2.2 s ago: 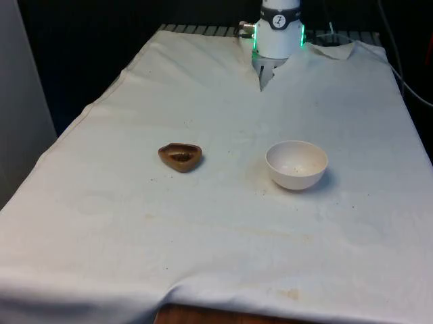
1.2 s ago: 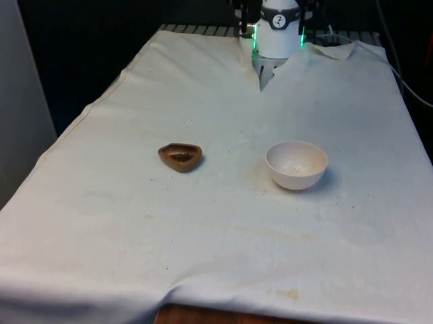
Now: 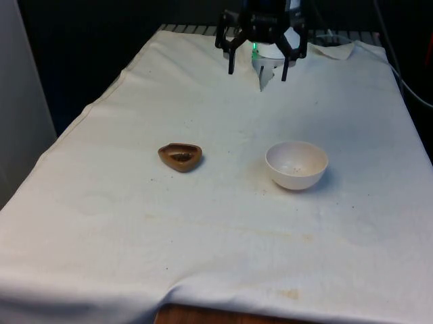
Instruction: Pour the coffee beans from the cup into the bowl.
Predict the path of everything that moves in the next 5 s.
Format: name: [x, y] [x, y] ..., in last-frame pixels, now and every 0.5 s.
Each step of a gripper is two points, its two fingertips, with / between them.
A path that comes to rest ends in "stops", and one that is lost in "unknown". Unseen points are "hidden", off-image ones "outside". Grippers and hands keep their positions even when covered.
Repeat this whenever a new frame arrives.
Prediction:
black robot gripper: [231, 73]/[283, 80] [223, 85]/[274, 92] [213, 98]/[262, 106] [203, 111]/[250, 119] [196, 122]/[242, 132] [192, 131]/[237, 140] [187, 134]/[233, 144] [185, 139]/[229, 150] [180, 143]/[224, 154] [176, 146]/[218, 157] [176, 149]/[218, 161]

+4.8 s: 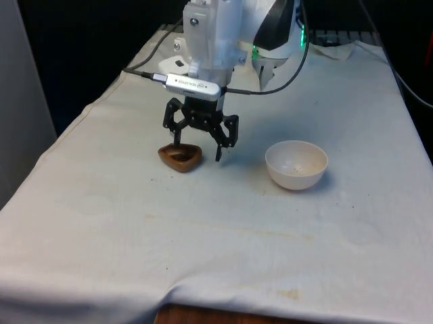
brown wooden cup: [181, 157] [181, 157] [181, 157] [181, 157] [181, 158] [181, 158] [180, 147] [186, 134] [204, 126] [225, 116] [251, 108]
dark coffee beans: [181, 157] [181, 157] [181, 157] [181, 157] [182, 158] [183, 158] [182, 148] [189, 135] [207, 126] [227, 116] [255, 108]
black robot gripper: [176, 148]/[217, 160] [177, 151]/[219, 163] [179, 155]/[221, 167] [181, 157]/[215, 168] [190, 156]/[203, 162] [192, 156]/[200, 161] [193, 147]/[201, 153] [202, 134]/[210, 140] [221, 125]/[229, 132] [241, 115]/[250, 122] [267, 107]/[277, 113]

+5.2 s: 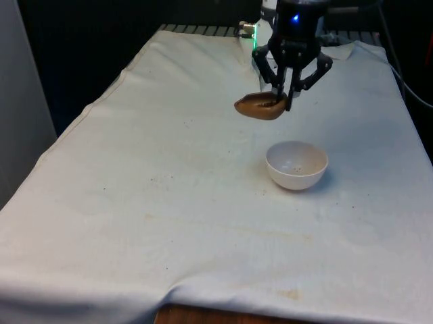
brown wooden cup: [261, 105] [289, 102] [311, 101] [324, 107] [332, 112] [331, 113] [326, 112] [324, 114] [324, 117] [322, 117] [317, 117]
dark coffee beans: [266, 105] [294, 102] [316, 101] [330, 106] [337, 109] hidden hidden hidden hidden hidden hidden
black robot gripper: [278, 104]/[288, 110] [306, 100]/[316, 106] [329, 98]/[339, 104] [343, 102]/[353, 109] [351, 106]/[361, 113] [349, 106]/[360, 113] [342, 104]/[354, 110] [340, 106]/[352, 111] [339, 107]/[351, 111] [335, 106]/[347, 109] [328, 104]/[341, 107]

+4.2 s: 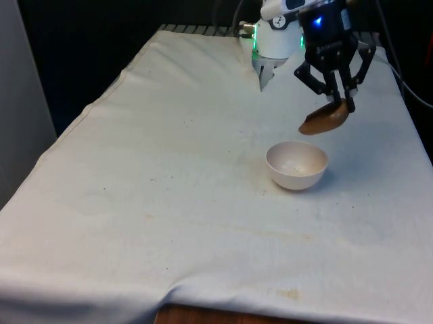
brown wooden cup: [325, 117] [320, 117] [315, 117] [311, 119] [312, 123] [313, 122] [314, 119] [315, 114] [319, 108] [319, 102] [318, 95]
dark coffee beans: hidden hidden hidden hidden [304, 128] [304, 128] [302, 131] [296, 146] [294, 172] stops
black robot gripper: [339, 107]/[351, 111] [332, 105]/[345, 108] [325, 104]/[339, 106] [320, 105]/[333, 107] [320, 107]/[333, 108] [320, 105]/[332, 104] [318, 100]/[330, 97] [319, 95]/[330, 90] [320, 89]/[331, 83] [318, 82]/[329, 75] [315, 75]/[325, 66]

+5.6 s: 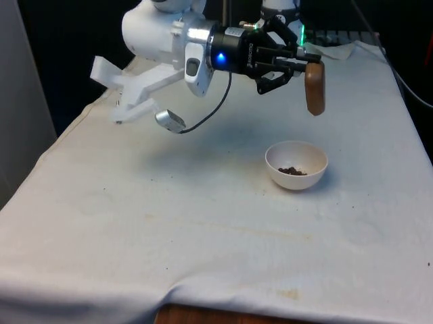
brown wooden cup: [315, 88] [317, 88] [316, 88] [315, 88] [315, 88] [315, 89] [315, 91] [314, 90] [312, 90] [309, 94] [306, 98]
black robot gripper: [310, 69]/[319, 59] [309, 70]/[319, 59] [308, 70]/[318, 59] [308, 70]/[316, 59] [307, 70]/[316, 59] [309, 71]/[317, 60] [310, 73]/[319, 63] [310, 71]/[320, 61] [309, 71]/[318, 62] [307, 75]/[317, 67] [306, 79]/[315, 71]

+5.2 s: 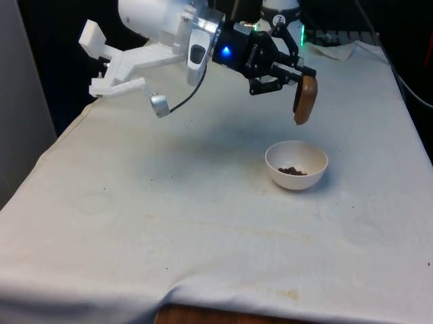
brown wooden cup: [305, 99] [299, 105] [293, 111] [286, 117] [278, 121] [270, 124] [261, 128] [252, 129] [243, 131] [233, 132] [227, 132]
black robot gripper: [305, 81]/[315, 73] [300, 87]/[310, 81] [294, 94]/[306, 88] [288, 99]/[300, 95] [281, 104]/[293, 101] [273, 108]/[286, 107] [266, 113]/[278, 112] [257, 116]/[270, 116] [249, 118]/[262, 119] [240, 119]/[253, 122] [235, 120]/[248, 124]

